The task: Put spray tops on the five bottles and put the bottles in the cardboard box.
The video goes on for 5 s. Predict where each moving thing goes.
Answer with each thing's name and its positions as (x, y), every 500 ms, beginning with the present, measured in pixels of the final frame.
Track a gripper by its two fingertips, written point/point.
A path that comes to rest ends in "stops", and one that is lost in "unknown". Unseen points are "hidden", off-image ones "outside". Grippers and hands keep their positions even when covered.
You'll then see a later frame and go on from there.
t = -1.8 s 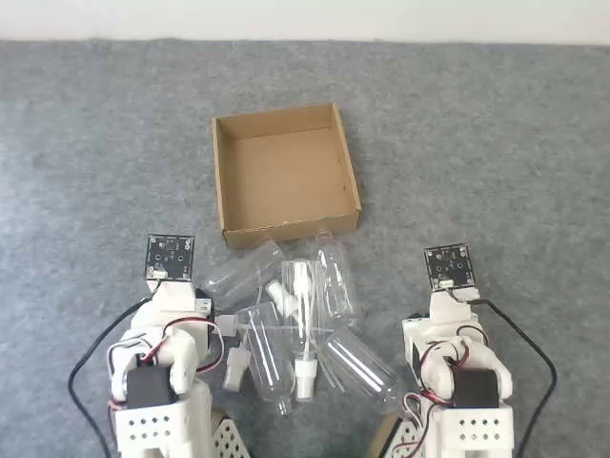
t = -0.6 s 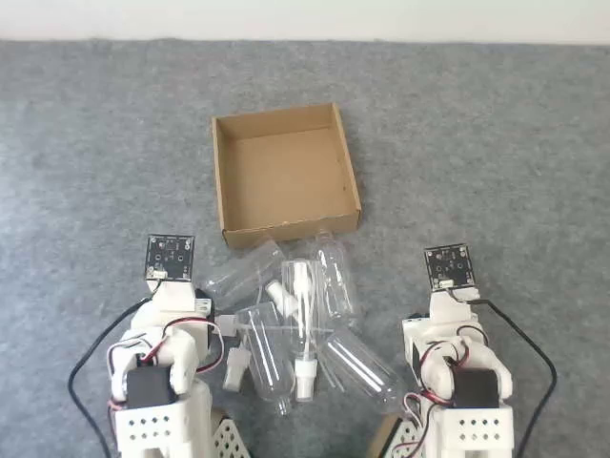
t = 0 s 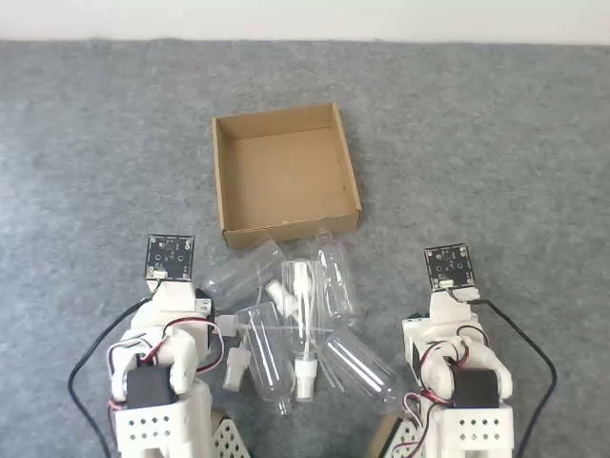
left gripper: (190, 294)/(198, 293) (201, 293)/(210, 293) (190, 286)/(199, 286) (179, 280)/(188, 278) (173, 276)/(182, 274) stops
right gripper: (419, 316)/(431, 315) (419, 316)/(431, 315) (424, 304)/(436, 303) (429, 292)/(440, 291) (439, 270)/(452, 268) (432, 253)/(448, 249) (391, 264)/(408, 258) (349, 276)/(369, 267) (328, 283)/(354, 271) (320, 288)/(355, 272) (318, 287)/(357, 270)

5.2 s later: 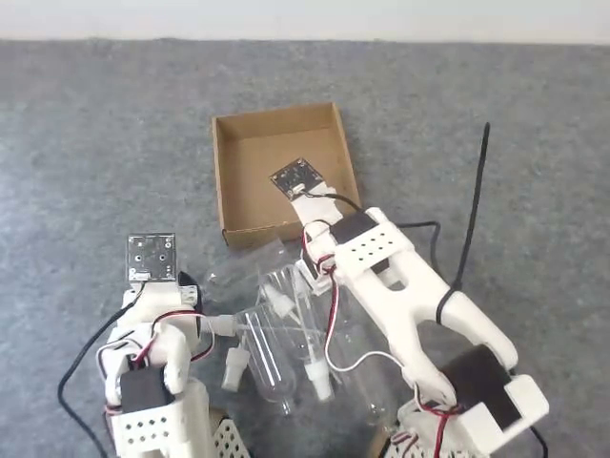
clear plastic bottle: (338, 278) (367, 279) (379, 278) (391, 277) (388, 265) (395, 265) (401, 265) (411, 260) (415, 249) (409, 245) (412, 242)
clear bottle with spray top: (299, 329) (309, 343) stops
clear plastic bottle: (366, 378) (374, 384) (376, 385) stops
right gripper: (318, 285)/(357, 269) (347, 282)/(384, 267) (359, 282)/(396, 267) (371, 282)/(408, 267) (368, 271)/(405, 256) (373, 269)/(413, 255) (379, 266)/(420, 254) (385, 257)/(430, 247) (384, 243)/(434, 235) (380, 238)/(432, 232) (384, 229)/(435, 225)

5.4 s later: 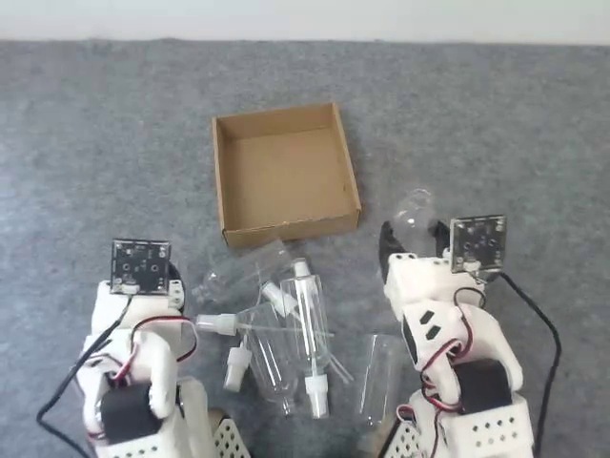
white spray top with tube: (250, 326) (250, 326) (250, 326) (250, 326) (250, 326) (250, 326) (251, 326) (252, 325) (251, 319) (246, 305) (242, 291)
clear plastic bottle: (243, 272) (243, 272) (243, 272) (243, 272) (243, 272) (243, 272) (243, 270) (242, 267) (241, 265) (240, 260) (238, 256)
white spray top with tube: (298, 320) (298, 320) (298, 320) (298, 320) (298, 320) (298, 319) (299, 318) (299, 317) (300, 314) (301, 310) (302, 307)
left gripper: (158, 263)/(169, 262) (157, 291)/(168, 292) (169, 319)/(179, 320) (178, 320)/(195, 317) (188, 321)/(211, 314) (196, 323)/(225, 311) (199, 324)/(233, 309) (203, 326)/(241, 308) (204, 321)/(242, 302) (202, 309)/(232, 288) (200, 297)/(221, 274)

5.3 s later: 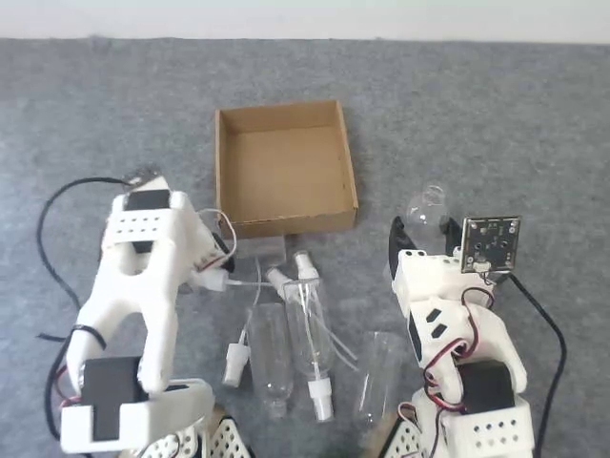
white spray top with tube: (239, 282) (183, 269) (127, 256) (106, 288) (96, 309) (104, 312) (118, 311) (125, 309) (127, 307) (126, 305) (122, 304)
left gripper: (198, 289)/(215, 266) (148, 267)/(172, 250) (97, 244)/(129, 235) (91, 258)/(120, 258) (89, 269)/(117, 276) (94, 274)/(124, 286) (98, 278)/(133, 291) (100, 281)/(138, 293) (99, 276)/(137, 284) (99, 276)/(142, 279) (102, 278)/(141, 280)

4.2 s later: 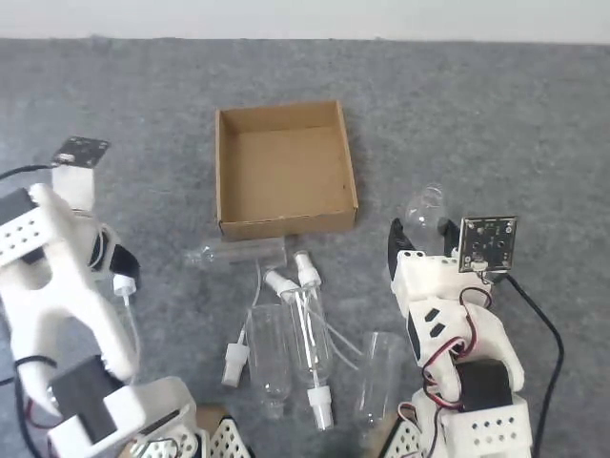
clear plastic bottle: (422, 235) (422, 235) (422, 235) (422, 235) (422, 235) (421, 236) (416, 240) (405, 246) (390, 252) (369, 264) (356, 262)
white spray top with tube: (127, 306) (126, 304) (120, 304) (111, 300) (86, 281) (79, 266) (106, 248) (136, 236) (173, 214) (209, 186) (231, 175)
left gripper: (98, 273)/(136, 278) (99, 279)/(146, 281) (104, 277)/(138, 280) (102, 272)/(127, 275) (76, 249)/(100, 249) (63, 224)/(88, 223) (91, 204)/(118, 203) (115, 187)/(145, 186) (148, 167)/(180, 164) (171, 146)/(209, 141) (185, 136)/(226, 130)
right gripper: (396, 218)/(447, 219) (396, 218)/(447, 219) (396, 218)/(447, 219) (396, 218)/(447, 219) (396, 218)/(447, 219) (394, 219)/(445, 219) (388, 224)/(439, 222) (375, 233)/(426, 226) (359, 241)/(409, 230) (336, 258)/(382, 234) (324, 253)/(368, 226)

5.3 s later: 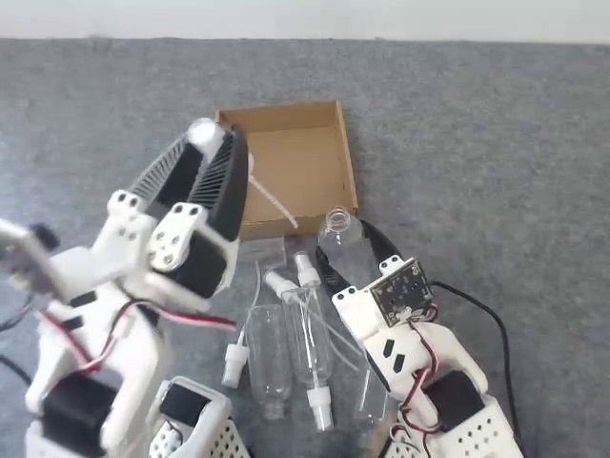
clear plastic bottle: (351, 259) (342, 263) (336, 267) (336, 268) (337, 268) (337, 268) (338, 267) (340, 266) (343, 265) stops
white spray top with tube: (241, 171) (261, 163) (284, 171) (275, 182) (278, 196) (297, 216) (317, 235) (330, 246) (332, 244) stops
left gripper: (192, 132)/(235, 125) (212, 126)/(254, 117) (237, 135)/(279, 126) (226, 145)/(268, 138) (229, 155)/(272, 153) (253, 167)/(298, 170) (277, 178)/(324, 188) (285, 183)/(328, 194) (269, 177)/(301, 182) (265, 171)/(291, 173) (252, 167)/(272, 167)
right gripper: (317, 246)/(361, 219) (309, 255)/(351, 226) (301, 260)/(342, 229) (301, 260)/(342, 229) (301, 260)/(343, 229) (302, 260)/(343, 229) (303, 260)/(344, 228) (305, 258)/(346, 227) (308, 255)/(350, 226) stops

